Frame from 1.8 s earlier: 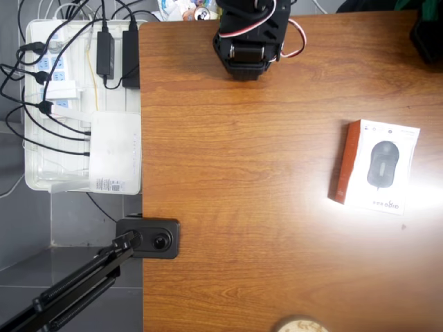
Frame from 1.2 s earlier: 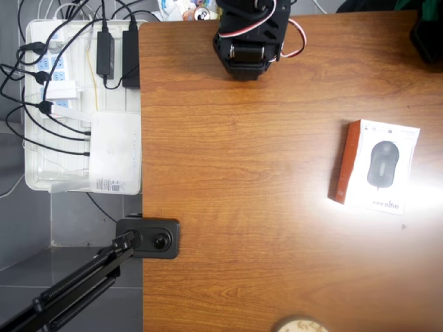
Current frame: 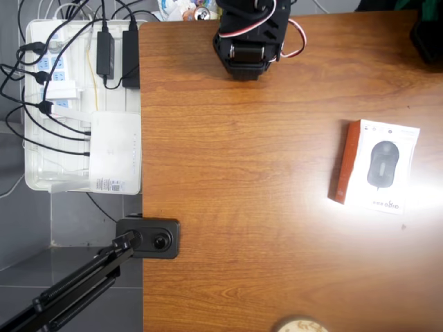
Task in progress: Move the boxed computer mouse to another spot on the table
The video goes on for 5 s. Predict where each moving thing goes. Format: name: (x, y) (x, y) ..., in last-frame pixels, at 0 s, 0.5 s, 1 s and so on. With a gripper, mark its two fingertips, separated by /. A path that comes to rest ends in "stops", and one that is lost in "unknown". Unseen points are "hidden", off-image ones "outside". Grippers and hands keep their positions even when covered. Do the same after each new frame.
boxed computer mouse: (377, 166) (377, 166) (377, 166) (377, 166) (377, 166) (377, 166) (377, 166) (377, 166) (376, 167) (364, 227) (278, 191)
black robot gripper: outside outside outside outside outside (335, 183)/(424, 181) (339, 154)/(416, 160) (338, 139)/(409, 150) (341, 151)/(406, 160) (326, 207)/(402, 220) (262, 168)/(307, 195)

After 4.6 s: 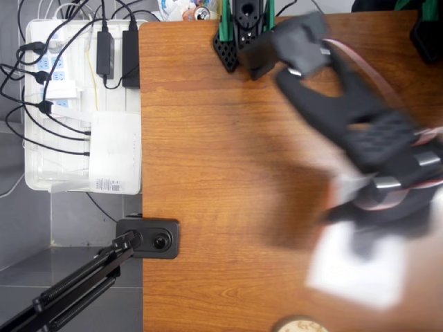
boxed computer mouse: (362, 239) (257, 179) (214, 154) (212, 161) stops
black robot gripper: (323, 219)/(401, 232) (247, 155)/(284, 186) (216, 130)/(235, 169) (213, 134)/(232, 179) (232, 263)/(240, 275) outside (223, 59)/(231, 58) outside outside outside outside

